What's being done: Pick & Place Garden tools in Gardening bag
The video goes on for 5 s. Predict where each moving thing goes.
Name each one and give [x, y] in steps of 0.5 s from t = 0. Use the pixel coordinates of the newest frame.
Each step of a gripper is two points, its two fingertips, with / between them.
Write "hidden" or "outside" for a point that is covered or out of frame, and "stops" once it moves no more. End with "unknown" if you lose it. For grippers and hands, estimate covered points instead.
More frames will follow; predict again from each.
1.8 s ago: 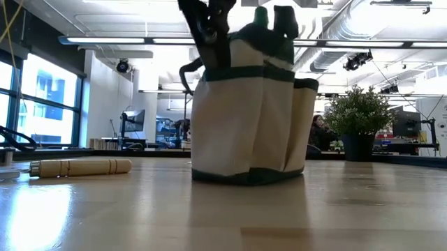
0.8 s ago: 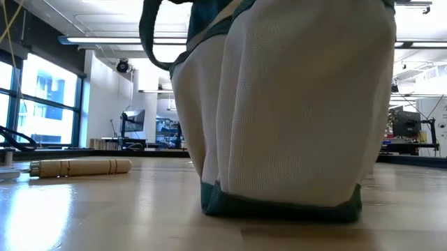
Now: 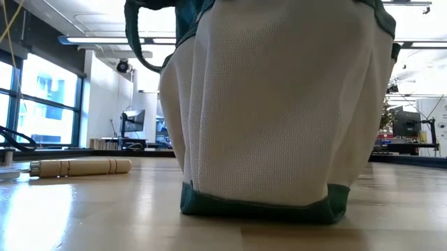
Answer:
left gripper: outside outside outside outside outside outside [59, 74]/[97, 77] [71, 127]/[94, 121] [85, 159]/[91, 152] [76, 174]/[80, 167] [73, 175]/[76, 169]

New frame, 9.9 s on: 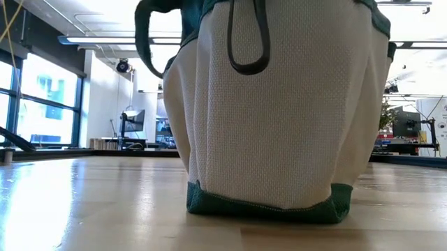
wooden-handled garden tool: hidden hidden hidden [171, 9] [189, 13] [187, 14] [172, 17] [176, 25] [187, 33] [187, 43] [181, 45]
left gripper: outside outside outside outside outside outside outside outside [199, 8]/[198, 15] [203, 19]/[200, 27] outside

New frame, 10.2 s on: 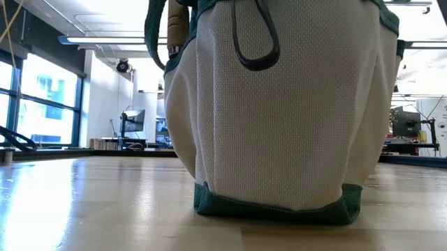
left gripper: outside outside outside outside outside outside outside [142, 33]/[146, 30] [136, 40]/[141, 37] [136, 47]/[141, 44] [143, 41]/[148, 38]

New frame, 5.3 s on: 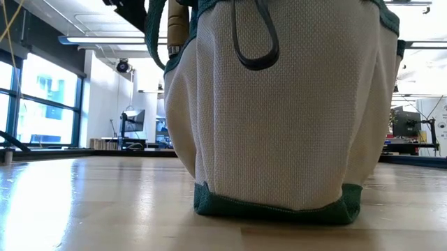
beige and green gardening bag: [281, 102] [281, 102] [281, 102] [281, 102] [281, 102] [281, 102] [281, 102] [281, 102] [278, 102] [274, 101] [265, 99]
blue gardening glove: hidden [440, 13] [437, 23] [434, 29] [419, 28] hidden hidden hidden hidden hidden hidden
right gripper: outside outside outside outside [405, 22]/[409, 25] [380, 35]/[384, 38] [360, 46]/[364, 50] [355, 49]/[360, 53] [351, 54]/[355, 59] [343, 63]/[347, 67] [330, 75]/[334, 79]

